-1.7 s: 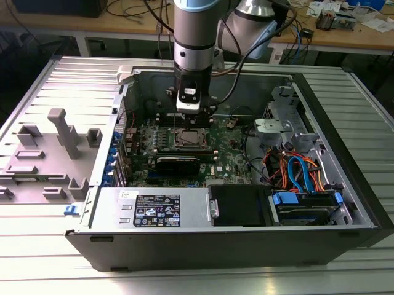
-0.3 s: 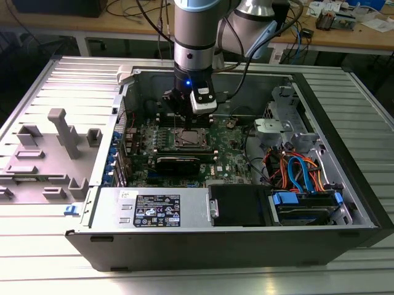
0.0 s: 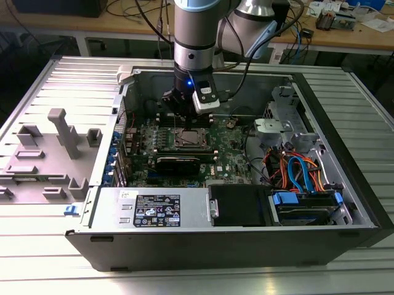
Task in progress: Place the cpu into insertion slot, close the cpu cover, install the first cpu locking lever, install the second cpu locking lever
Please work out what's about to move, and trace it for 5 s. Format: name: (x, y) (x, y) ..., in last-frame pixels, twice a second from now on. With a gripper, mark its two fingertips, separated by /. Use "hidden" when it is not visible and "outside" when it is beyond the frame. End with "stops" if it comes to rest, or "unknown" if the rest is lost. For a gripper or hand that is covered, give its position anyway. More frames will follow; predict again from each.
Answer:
gripper: (189, 128)/(189, 128) (189, 128)/(188, 128) (188, 128)/(188, 128) (185, 128)/(184, 128) (181, 128)/(181, 128) (181, 128)/(180, 128) (181, 128)/(180, 128) (181, 128)/(180, 128) (180, 128)/(180, 128) (179, 128)/(178, 128) (175, 126)/(175, 126)

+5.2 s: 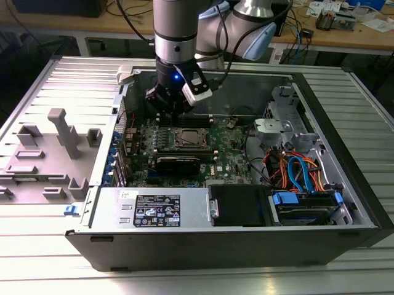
gripper: (175, 124)/(175, 124) (172, 122)/(172, 122) (170, 121)/(169, 121) (169, 119)/(169, 119) (169, 116)/(169, 116) (169, 113)/(169, 113) (169, 113)/(169, 113) (169, 113)/(169, 113) (169, 113)/(169, 113) (172, 113)/(171, 113) (174, 113)/(174, 113)

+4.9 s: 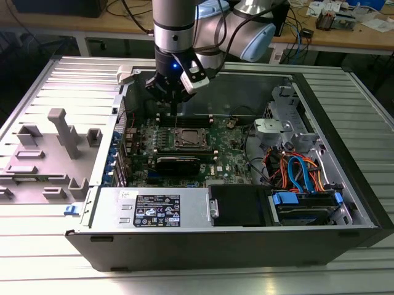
metal CPU locking lever: (176, 122) (182, 123) (186, 123) stops
gripper: (174, 113)/(174, 113) (174, 114)/(174, 114) (175, 114)/(174, 114) (175, 114)/(174, 115) (175, 115)/(175, 115) (178, 115)/(178, 115) (181, 115)/(181, 115) stops

